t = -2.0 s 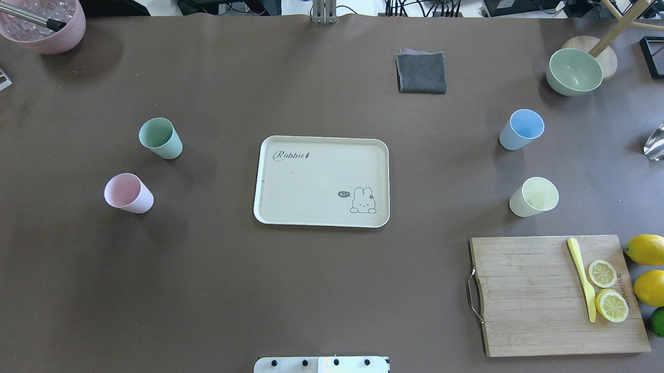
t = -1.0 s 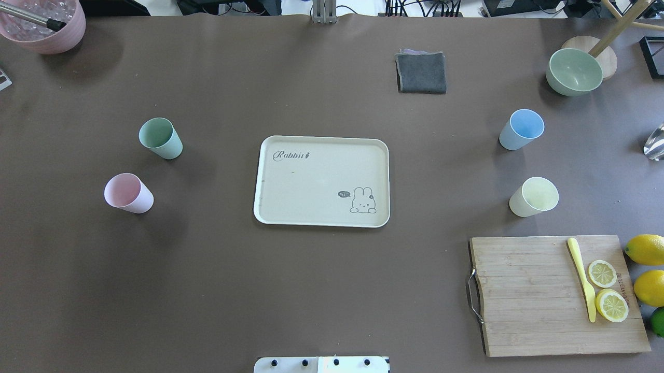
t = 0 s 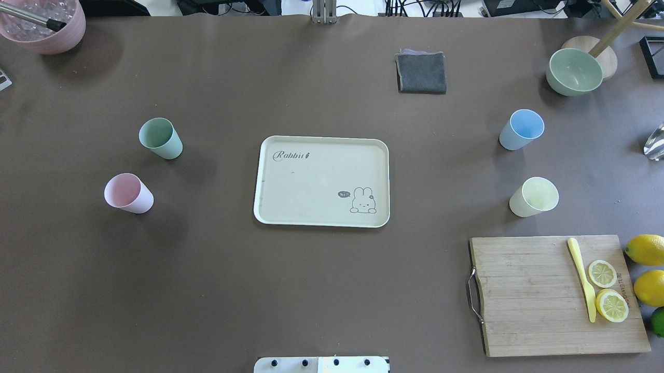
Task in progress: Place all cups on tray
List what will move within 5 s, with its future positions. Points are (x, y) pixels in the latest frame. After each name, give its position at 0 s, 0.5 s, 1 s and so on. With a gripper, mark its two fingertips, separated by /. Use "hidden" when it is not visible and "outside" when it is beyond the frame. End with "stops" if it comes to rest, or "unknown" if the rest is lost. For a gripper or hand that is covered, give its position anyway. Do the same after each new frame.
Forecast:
pink cup: (129, 194) (129, 194) (129, 194) (129, 194) (129, 194) (137, 191) (146, 185) (223, 175) (266, 191) stops
robot's left gripper: outside outside (17, 112)/(53, 119) (83, 157)/(117, 161) (97, 176)/(128, 181) (121, 187)/(126, 188) (142, 177)/(143, 177) (209, 173)/(210, 173) (251, 191)/(252, 191) (255, 191)/(256, 191) (238, 180)/(270, 182)
robot's right gripper: outside outside (615, 105)/(658, 100) (597, 107)/(641, 104) stops

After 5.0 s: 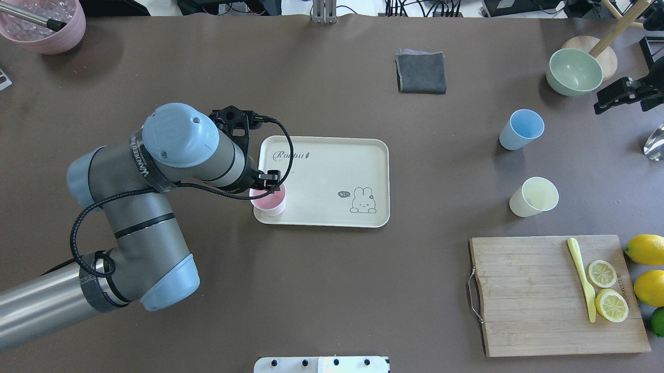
blue cup: (522, 130) (523, 130) (524, 130) (508, 128) (477, 123) (445, 118) (390, 137) (372, 155) stops
robot's left gripper: (236, 178)/(269, 179) (147, 127)/(189, 130) (109, 118)/(151, 124) (107, 118)/(149, 124) (105, 117)/(146, 123) (64, 100)/(106, 109) (40, 90)/(82, 101) (40, 89)/(81, 101) (45, 92)/(86, 103) (82, 111)/(121, 119) (113, 124)/(147, 130)
robot's right gripper: (594, 111)/(637, 107) (560, 118)/(600, 114) (536, 132)/(567, 130) (542, 135)/(546, 135) (520, 119)/(522, 119) (461, 118)/(462, 119) (401, 139)/(402, 140) (380, 151)/(390, 153) (382, 120)/(419, 130) (444, 102)/(487, 109) (526, 103)/(570, 106)

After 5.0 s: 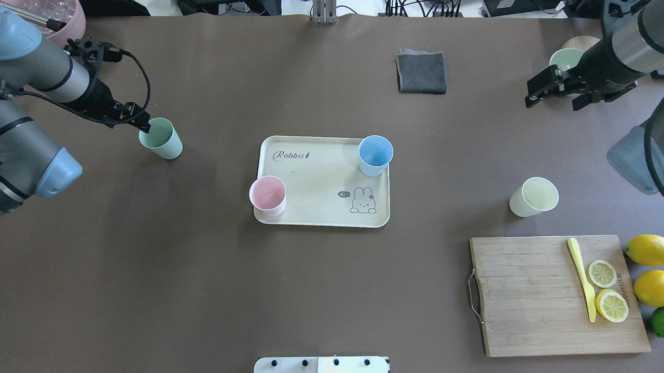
green cup: (161, 138) (161, 138) (173, 132) (213, 125) (266, 142) (274, 151) stops
pale yellow cup: (534, 197) (534, 197) (534, 197) (534, 197) (534, 197) (534, 197) (534, 197) (534, 197) (534, 197) (518, 186) (478, 175)
robot's left gripper: (113, 124)/(147, 129) (136, 131)/(154, 134) (161, 126)/(162, 126) (208, 119)/(209, 119) (254, 142)/(255, 142) (259, 147)/(263, 147) (218, 112)/(253, 114) (140, 73)/(178, 80) (131, 70)/(169, 77) (131, 69)/(169, 77) (94, 50)/(133, 60)
robot's right gripper: (528, 104)/(572, 106) (569, 118)/(612, 116) (615, 131)/(658, 127) (659, 154)/outside outside (643, 164)/outside (615, 171)/(655, 172) (558, 185)/(596, 189) (542, 196)/(567, 198) (538, 193)/(539, 193) (484, 169)/(486, 169)

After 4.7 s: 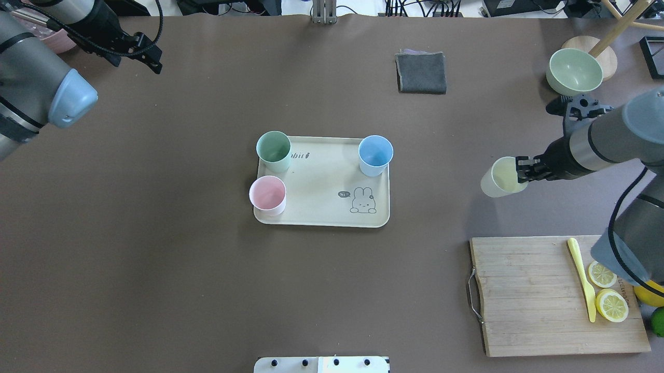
pale yellow cup: (505, 177) (452, 173) (364, 202) stops
robot's left gripper: (121, 63)/(159, 71) (61, 38)/(99, 51) (32, 32)/(71, 46) (30, 35)/(68, 49) (18, 39)/(56, 52) outside outside outside outside outside outside
robot's right gripper: (519, 179)/(520, 180) (445, 175)/(446, 175) (378, 206)/(380, 207) (371, 202)/(373, 202) (371, 176)/(397, 182) (463, 109)/(506, 111) (606, 72)/(653, 65) outside outside outside outside

